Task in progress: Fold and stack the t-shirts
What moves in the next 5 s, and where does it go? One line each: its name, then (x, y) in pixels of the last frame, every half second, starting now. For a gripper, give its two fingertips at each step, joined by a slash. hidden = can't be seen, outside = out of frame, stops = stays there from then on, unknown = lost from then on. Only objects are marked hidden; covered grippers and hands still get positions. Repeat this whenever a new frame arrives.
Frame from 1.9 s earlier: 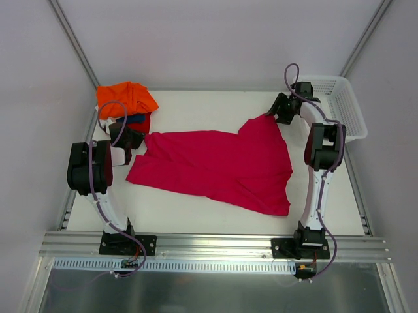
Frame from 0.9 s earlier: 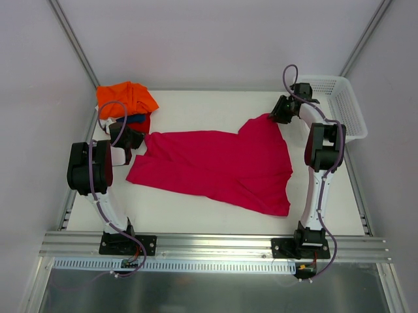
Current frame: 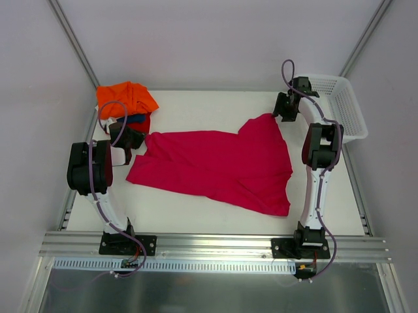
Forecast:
crimson t-shirt: (221, 166) (221, 166) (221, 166) (221, 166) (221, 166) (221, 166) (217, 166) (214, 165) stops
robot's left gripper: (145, 133)/(146, 133) (146, 133)/(146, 133) (146, 133)/(146, 133) (146, 133)/(146, 133) (146, 133)/(146, 133) (141, 134)/(141, 134) (132, 130)/(132, 130) (125, 132)/(125, 132) stops
robot's right gripper: (273, 117)/(282, 120) (271, 115)/(281, 117) (266, 114)/(276, 117) (266, 120)/(275, 123) (265, 122)/(275, 125) (259, 124)/(269, 127) (254, 125)/(264, 127) (256, 125)/(266, 126) (258, 113)/(268, 115) (252, 114)/(261, 118) (252, 116)/(258, 119)

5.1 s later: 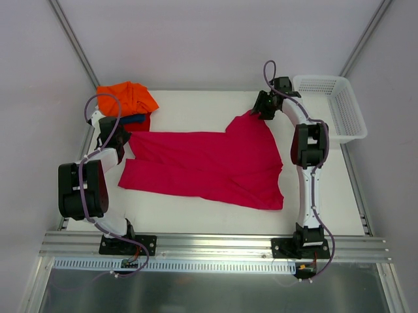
crimson t-shirt: (212, 164) (212, 164) (212, 164) (212, 164) (212, 164) (212, 164) (212, 164) (211, 164) (209, 165) (209, 169) (210, 176)
robot's left gripper: (124, 132)/(125, 132) (125, 132)/(126, 132) (125, 132)/(126, 132) (126, 133)/(126, 132) (126, 133)/(126, 132) (126, 133)/(126, 132) (127, 131)/(127, 131) (126, 125)/(127, 125) (123, 128)/(123, 128) (123, 139)/(123, 138) (124, 152)/(124, 152)
robot's right gripper: (251, 115)/(259, 119) (258, 113)/(266, 116) (261, 111)/(269, 114) (257, 112)/(264, 116) (252, 113)/(259, 117) (255, 117)/(255, 117) (256, 121)/(256, 121) (258, 117)/(258, 117) (261, 125)/(261, 125) (267, 136)/(267, 136) (275, 152)/(275, 152)

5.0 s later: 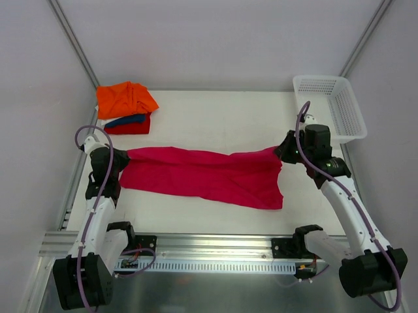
crimson t-shirt: (210, 176) (211, 178) (212, 180) (212, 181) (212, 181) (212, 182) (212, 182) (212, 182) (208, 180) (201, 173) (199, 166)
robot's left gripper: (124, 152)/(124, 151) (125, 166)/(126, 165) (124, 174)/(124, 173) (118, 177)/(118, 177) (116, 178)/(116, 177) (115, 180)/(118, 176) (112, 176)/(117, 168) (117, 167)/(123, 159) (120, 165)/(126, 157) (121, 164)/(128, 156) (123, 163)/(129, 155)
robot's right gripper: (274, 151)/(274, 151) (277, 170)/(277, 170) (279, 184)/(279, 184) (280, 192)/(280, 192) (279, 197)/(279, 197) (277, 197)/(280, 198) (276, 189)/(279, 191) (253, 179)/(256, 180) (242, 176)/(246, 176) (235, 166)/(239, 166) (237, 148)/(241, 148)

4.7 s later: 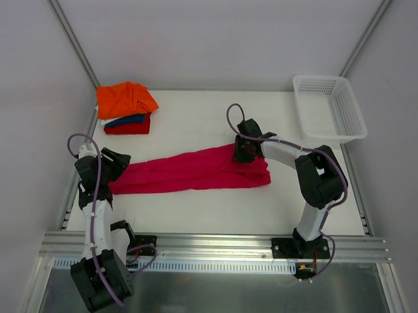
crimson t-shirt: (199, 171) (200, 164) (202, 157) (202, 156) (202, 156) (202, 155) (201, 152) (200, 148) (204, 149) (209, 152) (217, 161)
robot's left gripper: (121, 164)/(128, 156) (123, 163)/(130, 155) (124, 163)/(131, 155) (125, 164)/(132, 156) (134, 170)/(142, 163) (142, 177)/(151, 170) (146, 175)/(156, 169) (161, 181)/(171, 177) (181, 188)/(191, 186) (209, 191)/(220, 191) (230, 204)/(241, 206)
robot's right gripper: (235, 160)/(239, 161) (237, 139)/(241, 140) (231, 124)/(236, 125) (243, 123)/(248, 123) (245, 149)/(250, 148) (243, 153)/(248, 152) (240, 146)/(245, 145) (238, 133)/(243, 133) (233, 127)/(238, 126) (227, 125)/(233, 125) (225, 123)/(232, 123)

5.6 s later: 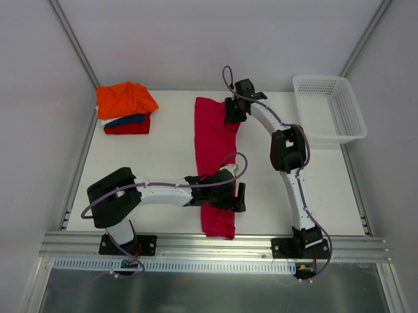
robot's left gripper: (227, 205)/(245, 209) (207, 179)/(227, 184) (179, 181)/(199, 179) (173, 178)/(192, 174) (169, 180)/(187, 175) (172, 180)/(189, 175) stops
robot's right gripper: (226, 123)/(233, 123) (234, 127)/(241, 127) (238, 134)/(246, 133) (223, 135)/(230, 133) (218, 153)/(225, 151) (214, 166)/(220, 163) (210, 189)/(216, 186) (216, 199)/(222, 196) (217, 204)/(223, 201) (238, 195)/(244, 194) (233, 195)/(238, 194)

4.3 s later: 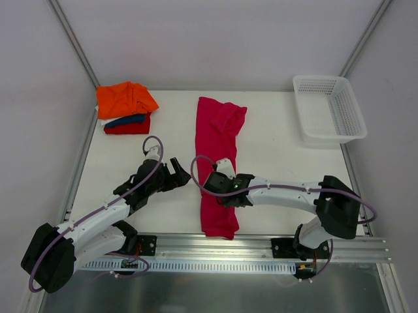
robot's left gripper: (172, 180)/(189, 175) (172, 181)/(189, 176) (172, 181)/(189, 177) (172, 181)/(190, 177) (172, 181)/(189, 177) (178, 186)/(194, 181) (199, 187)/(217, 185) (195, 188)/(214, 187) (193, 187)/(212, 185) (186, 187)/(205, 185) (178, 185)/(197, 182)
robot's right gripper: (229, 198)/(234, 196) (244, 196)/(250, 194) (221, 199)/(225, 198) (215, 206)/(219, 204) (213, 214)/(217, 212) (220, 214)/(224, 212) (221, 212)/(225, 210) (225, 212)/(229, 210) (235, 213)/(239, 212) (250, 213)/(254, 212) (237, 180)/(242, 179)

